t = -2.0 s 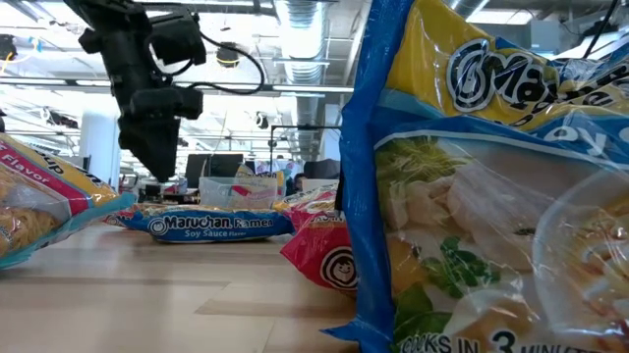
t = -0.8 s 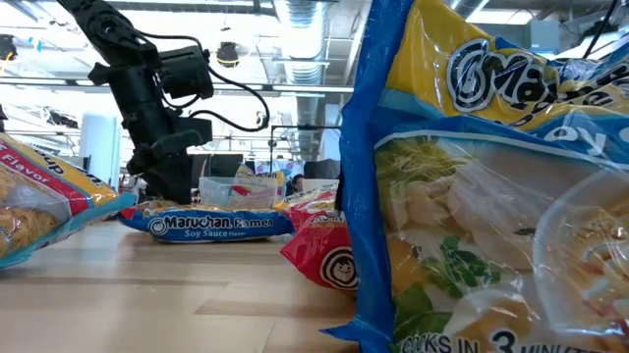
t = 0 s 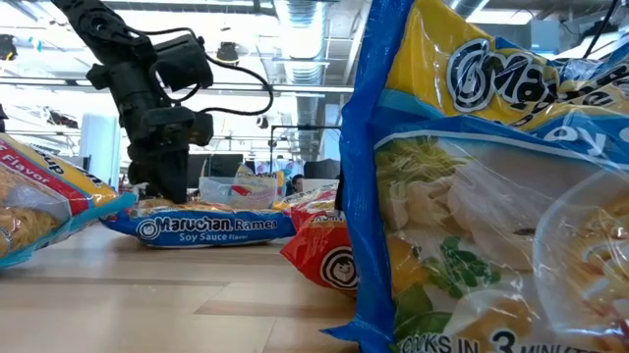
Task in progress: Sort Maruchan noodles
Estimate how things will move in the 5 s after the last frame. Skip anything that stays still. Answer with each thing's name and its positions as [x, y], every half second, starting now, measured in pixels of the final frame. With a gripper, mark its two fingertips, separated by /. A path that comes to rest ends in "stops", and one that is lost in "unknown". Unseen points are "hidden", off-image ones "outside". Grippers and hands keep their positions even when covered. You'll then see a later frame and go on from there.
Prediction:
red ramen packet: [182, 214] [187, 212] [187, 212] [186, 212] [194, 214] [205, 214] [211, 203] [223, 190] [220, 201] [217, 212] [217, 212]
robot's left gripper: [184, 205]/[184, 204] [198, 196]/[198, 196] [196, 197]/[198, 194] [201, 193]/[206, 186] [194, 224]/[198, 222] [204, 230]/[205, 230] [224, 184]/[224, 184] [229, 167]/[229, 167] [227, 168]/[227, 168] [224, 111]/[224, 111] [211, 44]/[211, 44]
robot's right gripper: outside [391, 15]/[405, 27] [384, 25]/[398, 36] [384, 26]/[398, 37] [384, 26]/[398, 37] [384, 26]/[398, 37] [375, 28]/[387, 43] [343, 54]/[352, 76] [330, 95]/[340, 116] [301, 105]/[310, 126] [252, 94]/[263, 116]

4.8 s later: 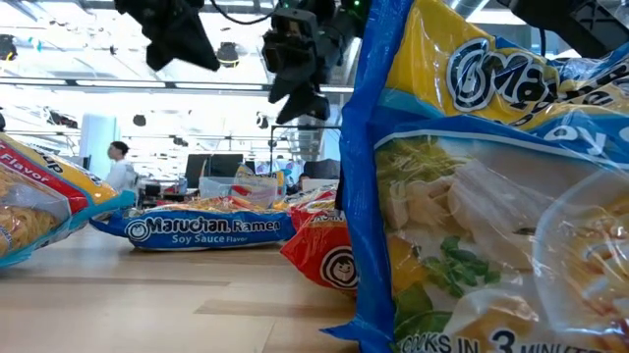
red ramen packet: [217, 212] [217, 212] [217, 212] [218, 215] [217, 215] [221, 199] [225, 184] [229, 169] [249, 159] [269, 149] [291, 142]
robot's left gripper: [218, 66]/[218, 66] outside outside outside outside stops
robot's right gripper: [270, 101]/[278, 123] [251, 105]/[264, 122] [234, 156]/[249, 169] [234, 209]/[244, 209] [239, 223]/[246, 221] [240, 217]/[240, 217] [234, 185]/[234, 185] [231, 155]/[231, 155] [253, 149]/[253, 149] [272, 148]/[272, 148] [290, 130]/[290, 130]

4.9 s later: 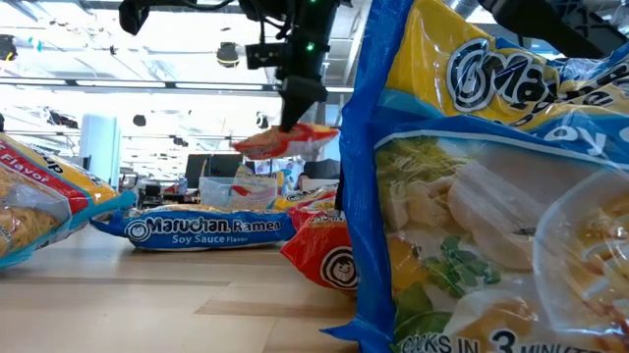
red ramen packet: [285, 141] [314, 144] [341, 142] [362, 133] [375, 129] [360, 148] [352, 168] [348, 177] [348, 179] [347, 182] [346, 188]
robot's left gripper: [198, 1]/[198, 1] [198, 3]/[198, 3] [198, 6]/[198, 6] [197, 7]/[197, 7] [196, 12]/[196, 12] [193, 16]/[193, 16] [195, 9]/[195, 9] stops
robot's right gripper: [286, 133]/[286, 133] [309, 135]/[308, 134] [339, 122]/[339, 122] [371, 92]/[371, 92] [365, 117]/[365, 117] [350, 138]/[350, 138] [345, 161]/[345, 160] [344, 169]/[344, 169] [344, 172]/[343, 172] [341, 168]/[339, 166] [343, 170]/[340, 167]

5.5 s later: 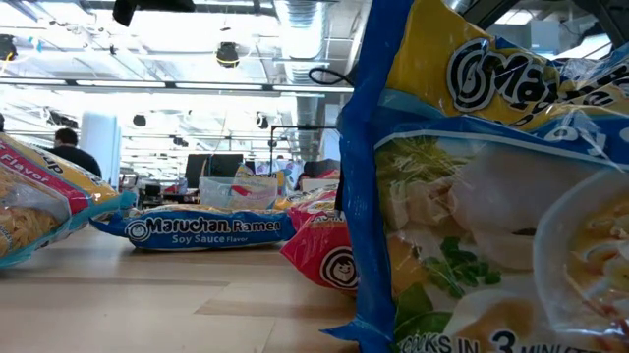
robot's left gripper: [196, 8]/[196, 8] [196, 8]/[196, 8] [197, 5]/[197, 5] [197, 5]/[197, 5] [196, 4]/[196, 4] outside outside stops
robot's right gripper: [346, 173]/[344, 170] [348, 175]/[348, 173] [344, 179]/[346, 178] [333, 159]/[336, 160] [334, 130]/[337, 132] [362, 123]/[364, 125] [417, 92]/[417, 95] [526, 100]/[528, 103] outside outside outside

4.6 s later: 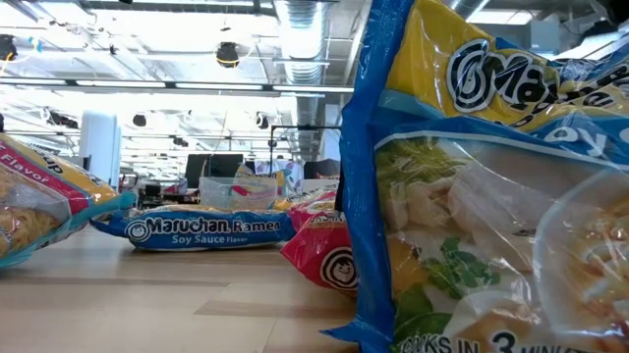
robot's left gripper: outside outside outside outside outside outside outside [226, 21]/outside [256, 37]/[264, 14] [282, 57]/[291, 35] [308, 69]/[318, 47]
robot's right gripper: outside outside outside outside outside outside outside [500, 82]/[500, 82] [427, 79]/[427, 79] [378, 74]/[378, 74] [368, 88]/[368, 88]

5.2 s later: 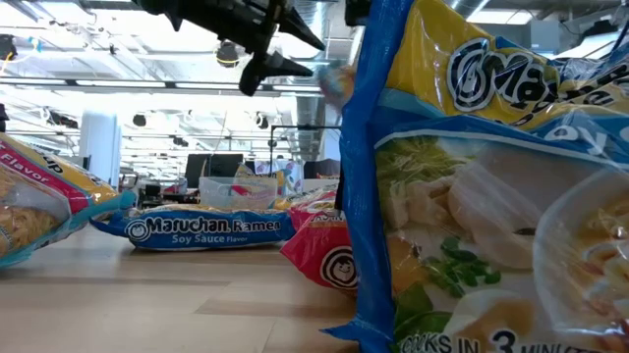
teal and yellow ramen packet: [360, 92] [347, 89] [335, 86] [333, 88] [327, 88] [303, 90] [258, 96] [252, 131] [255, 157] [257, 171] [255, 174]
robot's left gripper: [314, 71]/[323, 49] [319, 80]/[329, 57] [321, 83]/[330, 59] [321, 80]/[327, 68] [321, 79]/[326, 67] [300, 74]/[304, 63] [249, 86]/[255, 78] [236, 119]/[242, 111] [243, 150]/[250, 142] [244, 168]/[250, 161] [238, 175]/[245, 170]
robot's right gripper: [367, 95]/[367, 95] [363, 91]/[363, 91] [349, 83]/[349, 83] [352, 83]/[352, 83] [353, 80]/[354, 82] [358, 28]/[359, 35] [372, 21]/[373, 28] [375, 26]/[376, 32] stops

